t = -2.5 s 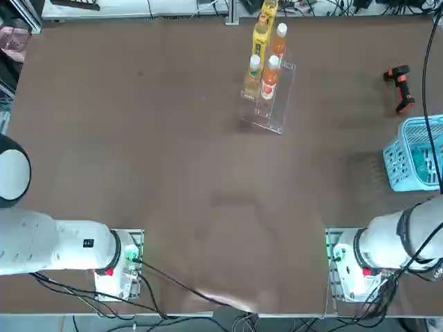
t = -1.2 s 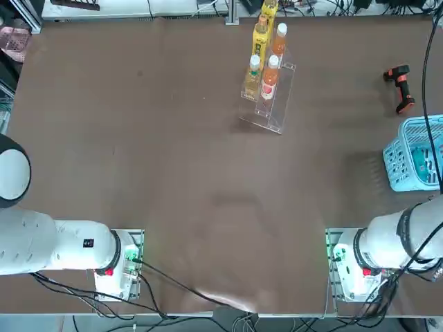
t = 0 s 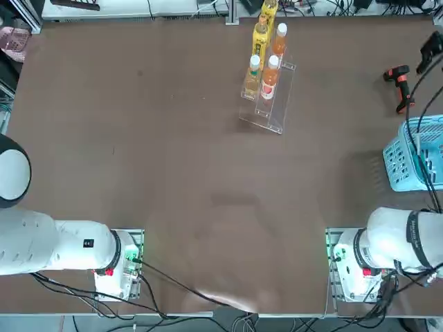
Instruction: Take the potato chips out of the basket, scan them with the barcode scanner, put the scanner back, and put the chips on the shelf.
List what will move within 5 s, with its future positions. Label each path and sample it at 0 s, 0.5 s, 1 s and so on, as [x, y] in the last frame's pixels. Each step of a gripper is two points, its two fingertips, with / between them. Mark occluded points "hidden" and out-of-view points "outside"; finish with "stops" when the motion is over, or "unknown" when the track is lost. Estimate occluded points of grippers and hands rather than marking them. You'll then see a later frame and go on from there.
right gripper: [418, 73]/[435, 75] [427, 110]/[441, 113] [425, 124]/[442, 128] [423, 133]/[442, 136] [424, 144]/[442, 148] [423, 151]/[442, 155] [420, 157]/[440, 160] [418, 162]/[438, 165] [416, 166]/[435, 169] [415, 167]/[432, 172] [416, 168]/[431, 171]

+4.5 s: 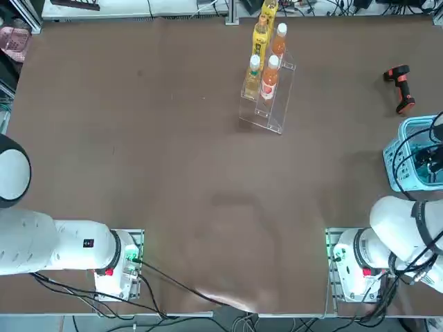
teal potato chip bag: [421, 165] [421, 165] [422, 165] [422, 165] [424, 165] [424, 164] [428, 153] [435, 146] [437, 146] [439, 153] [442, 138]
right gripper: [415, 167]/[432, 172] [416, 168]/[431, 171] [416, 168]/[430, 171] [416, 168]/[428, 171] [418, 168]/[426, 170] [418, 167]/[425, 169] [420, 158]/[427, 160] [426, 152]/[432, 153] [429, 151]/[435, 153] [431, 158]/[437, 160] outside

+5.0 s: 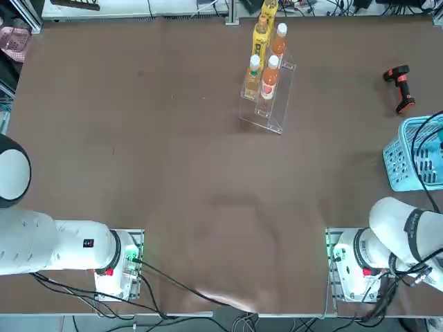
teal potato chip bag: [442, 138] [436, 111] [412, 96] [383, 92] [359, 92] [350, 98] [346, 102] [345, 104] [343, 105] stops
right gripper: outside [426, 109]/[432, 111] [403, 101]/[410, 103] [375, 95]/[383, 96] [352, 93]/[360, 95] [343, 100]/[352, 101] [340, 104]/[349, 105] [338, 106]/[347, 107] stops

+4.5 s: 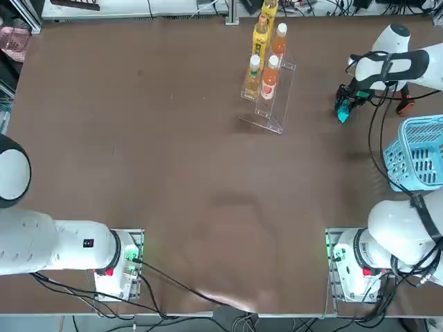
right gripper: [336, 108]/[348, 110] [335, 107]/[350, 110] [335, 106]/[351, 110] [338, 100]/[355, 104] [341, 93]/[359, 96] [354, 91]/[372, 93] [379, 95]/[397, 95] [399, 95]/[418, 93] [399, 101]/[417, 98] stops

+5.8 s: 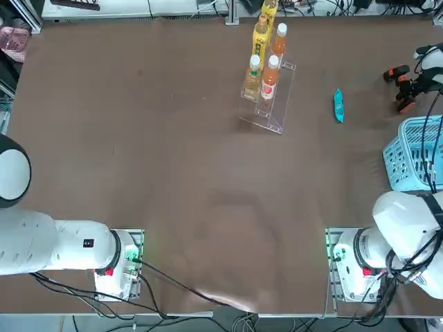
black and orange barcode scanner: [402, 88] [403, 87] [404, 87] [405, 84] [409, 79] [412, 73] [405, 62] [380, 55] [364, 59] [366, 68] [357, 81]
right gripper: [397, 99]/[412, 96] [398, 98]/[410, 95] [398, 98]/[410, 95] [400, 95]/[411, 92] [403, 90]/[415, 87] [406, 85]/[418, 82] [398, 74]/[410, 71] [374, 66]/[386, 63] [358, 69]/[369, 67] [359, 79]/[370, 77] [351, 91]/[362, 89]

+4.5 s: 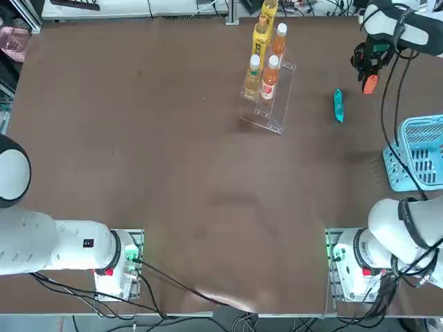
black and orange barcode scanner: [366, 68] [357, 81] [347, 92] [341, 102] [341, 108] [341, 109] [341, 108] [349, 95] [359, 77] [379, 64] [399, 66]
right gripper: [359, 79]/[370, 77] [351, 91]/[362, 89] [340, 101]/[351, 100] [335, 111]/[346, 109] [335, 116]/[346, 114] [336, 118]/[347, 116] [336, 117]/[347, 114] [343, 104]/[354, 102] [352, 87]/[363, 85] [372, 77]/[384, 74] [391, 79]/[403, 75]

